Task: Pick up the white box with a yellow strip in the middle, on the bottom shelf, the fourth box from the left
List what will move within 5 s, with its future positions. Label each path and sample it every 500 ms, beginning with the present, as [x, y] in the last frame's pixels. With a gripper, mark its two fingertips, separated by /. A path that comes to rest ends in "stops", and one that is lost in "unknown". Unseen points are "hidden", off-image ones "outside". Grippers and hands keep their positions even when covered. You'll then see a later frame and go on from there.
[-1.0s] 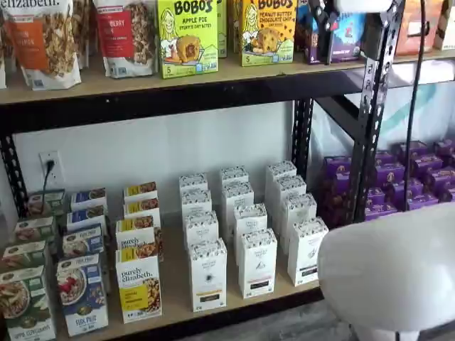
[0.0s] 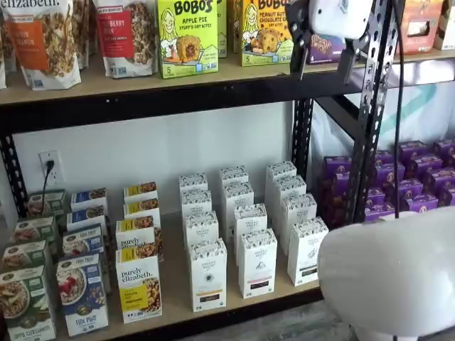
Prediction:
gripper: [297, 73]/[340, 78] [284, 93]/[326, 95] [271, 114]/[312, 113] [261, 131]/[299, 128] [250, 155]/[287, 150] [239, 180]/[274, 177] [235, 191]/[268, 188] [232, 199]/[264, 195] [228, 205]/[259, 202] [227, 211]/[257, 207] [222, 216]/[252, 212]

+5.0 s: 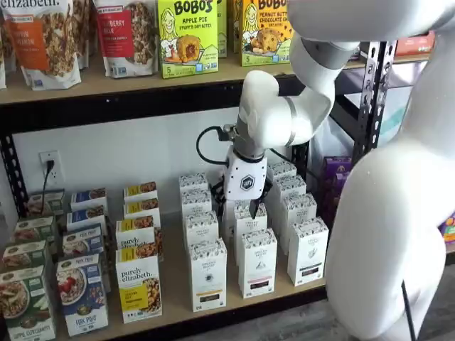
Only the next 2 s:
gripper: [222, 216]/[252, 212] [217, 224]/[246, 220] [219, 231]/[247, 226] [217, 239]/[244, 234] [212, 241]/[238, 237]

